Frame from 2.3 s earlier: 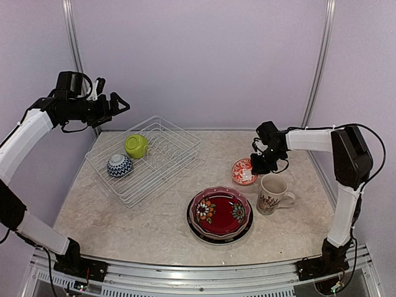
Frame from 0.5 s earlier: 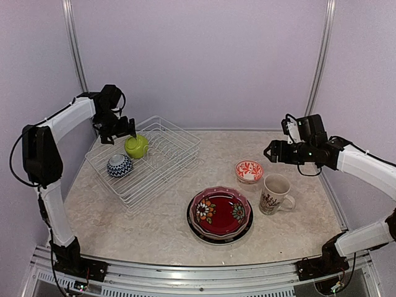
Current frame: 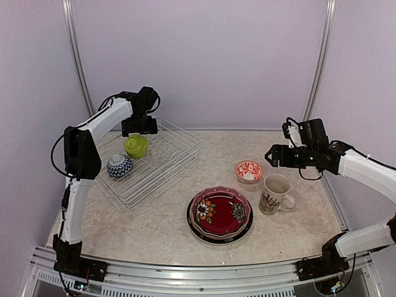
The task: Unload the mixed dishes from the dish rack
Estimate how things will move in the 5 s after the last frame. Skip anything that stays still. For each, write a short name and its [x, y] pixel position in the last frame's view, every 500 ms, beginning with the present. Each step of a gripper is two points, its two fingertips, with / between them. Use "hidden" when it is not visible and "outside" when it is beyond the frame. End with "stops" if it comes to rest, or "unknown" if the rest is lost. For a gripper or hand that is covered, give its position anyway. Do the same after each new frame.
lime green bowl: [136, 146] [136, 146] [135, 147] [132, 148] [128, 150] [124, 151] [122, 151] [116, 153] [121, 155] stops
blue zigzag bowl with red patterned interior: [119, 166] [119, 166] [119, 166] [117, 167] [114, 169] [111, 171] [110, 171] [106, 173] stops
robot's left gripper: [129, 136]/[150, 134] [129, 137]/[149, 138] [128, 139]/[147, 141] [125, 140]/[143, 141] [121, 147]/[138, 146] [117, 145]/[135, 143] [116, 145]/[132, 144] [103, 146]/[119, 144] [100, 151]/[118, 146] [105, 151]/[119, 146] [111, 158]/[117, 156]

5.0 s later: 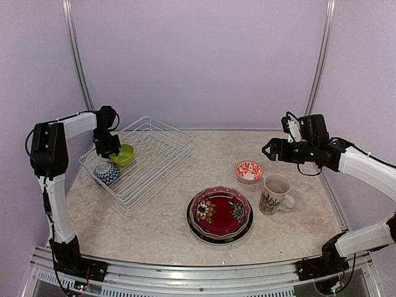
lime green bowl: [121, 155] [125, 153] [151, 153] [181, 153] [203, 152] [215, 151] [226, 151] [248, 153] [247, 165] [248, 169] [248, 169]
robot's left gripper: [110, 158]/[117, 156] [114, 157]/[115, 157] [122, 140]/[122, 140] [167, 134]/[168, 134] [192, 157]/[192, 157] [187, 155]/[199, 160] [146, 125]/[173, 128] [113, 118]/[134, 111] [109, 120]/[123, 106] [106, 128]/[122, 114] [101, 130]/[121, 120]
robot's right gripper: [262, 150]/[279, 153] [265, 148]/[282, 152] [265, 146]/[282, 150] [233, 142]/[251, 144] [215, 150]/[231, 151] [217, 161]/[218, 161] [236, 151]/[237, 151] [260, 154]/[261, 154] [258, 165]/[259, 165] [255, 169]/[264, 169] [254, 163]/[271, 163]

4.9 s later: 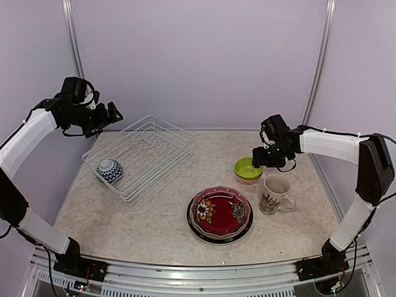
blue zigzag bowl with red patterned interior: [109, 171] [109, 171] [109, 171] [121, 171] [127, 169] [128, 164] [129, 162] [129, 162] [129, 162] [130, 160] [131, 159]
robot's left gripper: [102, 129]/[122, 118] [102, 147]/[122, 137] [106, 161]/[125, 152] [118, 163]/[137, 154] [140, 164]/[159, 158] [119, 152]/[137, 142] [114, 158]/[127, 149] [115, 169]/[131, 154] [118, 169]/[131, 152] [118, 169]/[131, 152] [121, 166]/[134, 150]
robot's right gripper: [253, 163]/[270, 164] [256, 160]/[274, 160] [259, 157]/[277, 158] stops

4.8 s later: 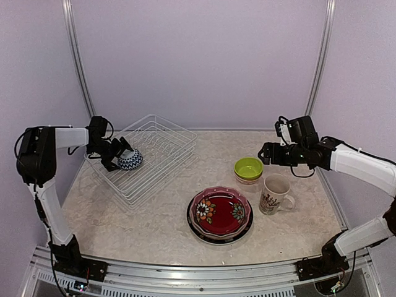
blue zigzag bowl with red patterned interior: [130, 159] [131, 158] [131, 158] [132, 162] [134, 167] [136, 168] [140, 168] [143, 168] [143, 168] [144, 170] [144, 175]
robot's left gripper: [120, 167]/[133, 151] [121, 161]/[133, 147] [117, 144]/[131, 134] [125, 151]/[142, 146] [123, 159]/[140, 156] [125, 162]/[146, 159] [128, 162]/[147, 154] [128, 164]/[144, 151] [129, 169]/[145, 158] [131, 171]/[148, 159] [131, 177]/[149, 166]

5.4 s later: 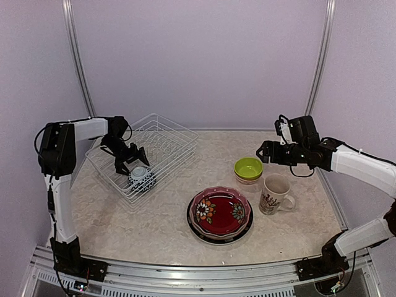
blue zigzag bowl with red patterned interior: [142, 179] [143, 182] [144, 185] [147, 185] [151, 181] [156, 180] [161, 179] stops
white wire dish rack: [143, 158] [145, 159] [146, 160] [149, 160] [152, 161] [153, 161] stops
robot's left gripper: [132, 175]/[149, 165] [135, 178]/[150, 165] [132, 182]/[150, 173] [133, 183]/[149, 172] [140, 176]/[152, 161] [148, 173]/[158, 156] [157, 177]/[166, 163] [160, 175]/[166, 165] [163, 174]/[165, 171] [162, 171]/[163, 169] [161, 174]/[163, 171]

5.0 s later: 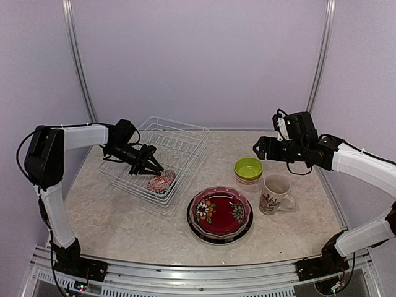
blue zigzag bowl with red patterned interior: [162, 182] [162, 182] [163, 181] [164, 170] [161, 146] [172, 146] [175, 158] [174, 158] [178, 162] [207, 160] [246, 156]
robot's left gripper: [161, 174]/[163, 171] [145, 182]/[157, 176] [153, 186]/[155, 185] [150, 180]/[151, 180] [142, 147]/[142, 147] [159, 142]/[159, 142] [161, 151]/[162, 151] [160, 152]/[161, 152] [156, 145]/[166, 148] [139, 128]/[163, 131] [139, 126]/[162, 127]
robot's right gripper: [254, 148]/[273, 151] [253, 148]/[273, 151] [253, 149]/[273, 151] [253, 149]/[274, 152] [239, 152]/[261, 153] [203, 146]/[224, 144] [180, 149]/[194, 147] [181, 156]/[189, 154] [186, 156]/[187, 156] [232, 146]/[233, 146] [261, 155]/[262, 155]

